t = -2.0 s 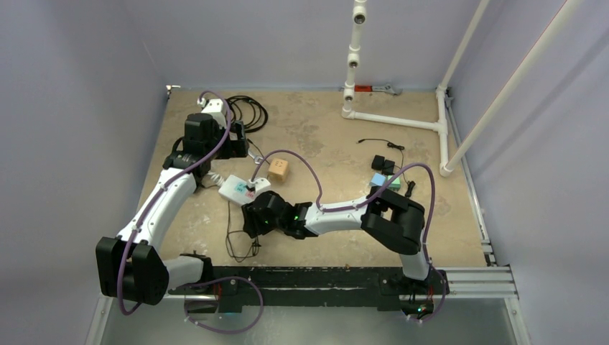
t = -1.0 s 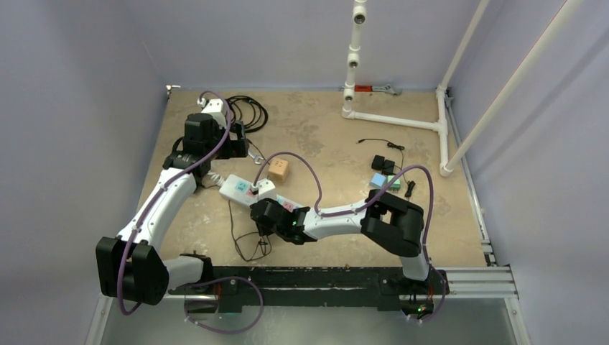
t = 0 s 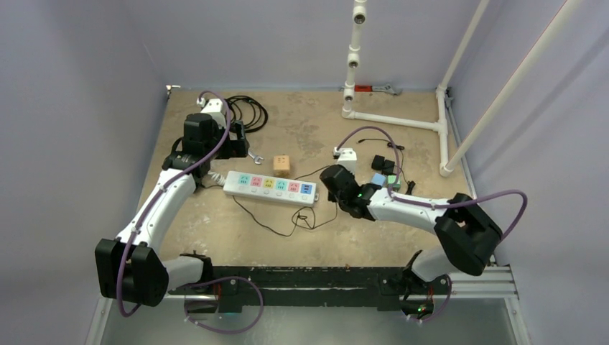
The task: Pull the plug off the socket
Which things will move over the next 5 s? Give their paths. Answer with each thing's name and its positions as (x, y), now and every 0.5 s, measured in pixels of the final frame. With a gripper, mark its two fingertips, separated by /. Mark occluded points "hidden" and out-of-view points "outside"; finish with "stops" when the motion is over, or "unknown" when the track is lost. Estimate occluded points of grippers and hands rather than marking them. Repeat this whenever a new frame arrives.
white power strip: (270, 188) (270, 188) (270, 188) (270, 188) (270, 188) (270, 188) (270, 188) (281, 189) (292, 191) stops
white plug: hidden hidden hidden hidden (202, 166) (202, 166) (202, 166) (211, 165) (221, 163) stops
black power adapter: hidden hidden hidden hidden (191, 183) (191, 183) (191, 183) (201, 181) (212, 179) stops
thin black cable: (295, 213) (303, 198) (306, 197) (316, 207) (316, 208) (316, 208) (316, 208) (317, 211) stops
robot's left gripper: (223, 145)/(249, 144) (220, 144)/(246, 143) (215, 144)/(243, 142) (216, 144)/(243, 142) (202, 142)/(231, 138) (201, 141)/(229, 136) (202, 141)/(230, 136) (206, 141)/(234, 137) (207, 141)/(235, 137) (206, 141)/(233, 137) (186, 141)/(214, 134)
robot's right gripper: (333, 187)/(333, 187) (372, 165)/(372, 165) (391, 152)/(396, 154) (323, 174)/(347, 162) (274, 192)/(290, 172) (272, 196)/(287, 175) (274, 199)/(288, 179) (268, 195)/(281, 174) (291, 201)/(305, 184) (296, 195)/(315, 177) (258, 176)/(274, 159)

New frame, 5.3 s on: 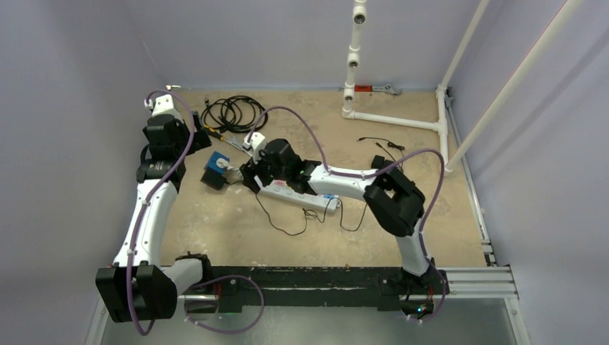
white power strip: (293, 192) (299, 196) (318, 210) (343, 225) (348, 226) (350, 226) (355, 227) (360, 228) stops
white plug: (222, 163) (228, 167) (245, 179) (271, 189) (276, 191) (279, 189) (288, 182) (297, 176) (300, 172) stops
blue cube socket: (218, 164) (224, 168) (243, 179) (267, 189) (271, 191) (274, 188) (283, 181) (291, 173) (294, 168) stops
black power adapter: (213, 179) (219, 183) (238, 195) (261, 205) (265, 206) (267, 204) (274, 196) (281, 189) (283, 185) (287, 185) (288, 185)
thin black cable: (319, 214) (323, 218) (337, 227) (357, 241) (362, 243) stops
robot's left gripper: (177, 142)/(205, 133) (180, 142)/(208, 133) (187, 142)/(214, 134) (195, 141)/(220, 134) (207, 143)/(232, 138) (214, 144)/(239, 140) (235, 153)/(258, 151) (266, 155)/(281, 157) (284, 159)/(295, 165) (285, 164)/(295, 169) (290, 170)/(297, 173)
robot's right gripper: (243, 182)/(256, 167) (229, 175)/(237, 165) (251, 184)/(251, 184) (284, 202)/(287, 199) (269, 196)/(285, 182) (274, 203)/(288, 190) (282, 199)/(283, 198) (298, 186)/(301, 183) (299, 180)/(302, 178) stops

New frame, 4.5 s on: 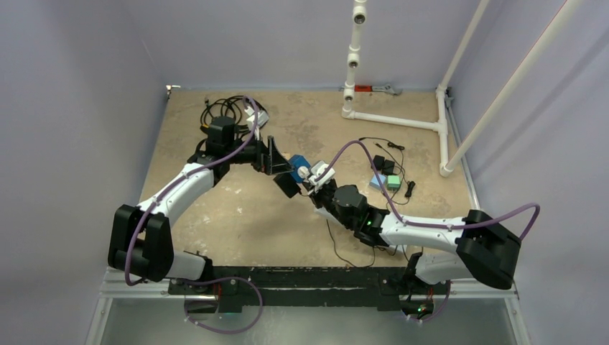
white plug: (304, 172) (304, 172) (304, 172) (304, 176) (304, 178) (300, 183) (298, 184) (302, 179) stops
robot's left gripper: (285, 163)/(295, 168) (290, 169)/(297, 173) (292, 170)/(298, 173) (290, 172)/(298, 177) (288, 173)/(297, 179) (286, 175)/(296, 181) (282, 178)/(293, 184) (285, 170)/(296, 176) stops
robot's right gripper: (303, 180)/(306, 178) (303, 180)/(306, 178) (304, 180)/(307, 178) (304, 186)/(306, 183) (303, 190)/(305, 187) (303, 191)/(306, 189) (301, 194)/(303, 191) (302, 187)/(304, 185) stops

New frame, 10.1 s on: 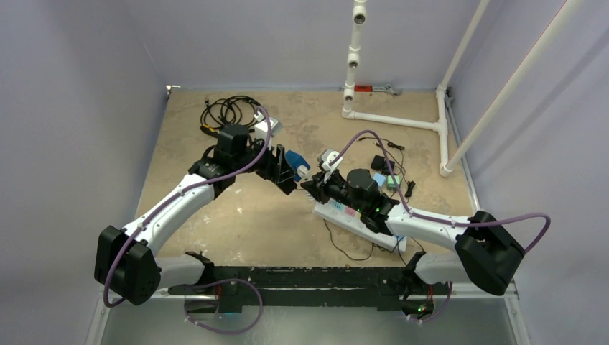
blue cube socket: (296, 165) (296, 165) (296, 165) (296, 165) (296, 165) (296, 165) (295, 167) (296, 167) (297, 164) (283, 162) (270, 160)
black power adapter: (285, 183) (285, 183) (285, 183) (285, 183) (285, 183) (285, 183) (285, 186) (285, 185) (287, 182) (273, 179) (260, 177)
thin black cable: (364, 240) (364, 240) (364, 240) (364, 240) (364, 240) (364, 240) (364, 240) (364, 240) (364, 240) (359, 235) (353, 231)
robot's left gripper: (283, 165)/(294, 171) (283, 165)/(294, 171) (283, 165)/(294, 171) (283, 165)/(294, 171) (283, 165)/(294, 171) (283, 165)/(294, 171) (282, 168)/(293, 174) (284, 168)/(295, 174) (285, 165)/(296, 171) (283, 170)/(294, 176) (257, 161)/(271, 165)

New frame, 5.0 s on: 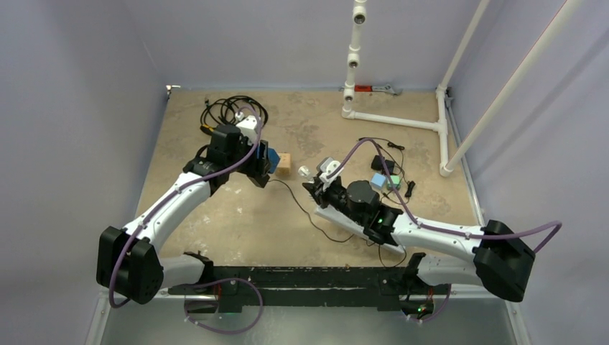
white power strip: (361, 227) (367, 218) (372, 212) (376, 207) stops
white plug: (304, 172) (319, 157) (331, 145) (342, 136) hidden hidden hidden (344, 144) stops
blue cube socket: (268, 160) (264, 158) (257, 153) (251, 149) (253, 148) (259, 146) (272, 141) (284, 138) (286, 148) stops
black power adapter: (259, 176) (255, 174) (249, 170) (244, 166) (245, 165) (252, 163) (269, 159) (283, 157) (283, 167) stops
thin black cable: (353, 231) (352, 228) (348, 223) (345, 219) (341, 217) (340, 216) (343, 216) stops
robot's left gripper: (257, 161)/(271, 165) (262, 163)/(275, 168) (257, 162)/(271, 166) (239, 150)/(255, 152) (241, 150)/(256, 153) (246, 149)/(261, 151) (267, 143)/(279, 141) (276, 144)/(287, 140) (278, 155)/(289, 151) stops
robot's right gripper: (304, 182)/(306, 179) (310, 173)/(313, 170) (312, 173)/(315, 171) (338, 143)/(342, 142) (349, 145)/(355, 145) (342, 142)/(361, 141) (333, 138)/(357, 131) (310, 166)/(330, 151) (293, 181)/(313, 164) (272, 186)/(290, 173) (274, 180)/(288, 172)

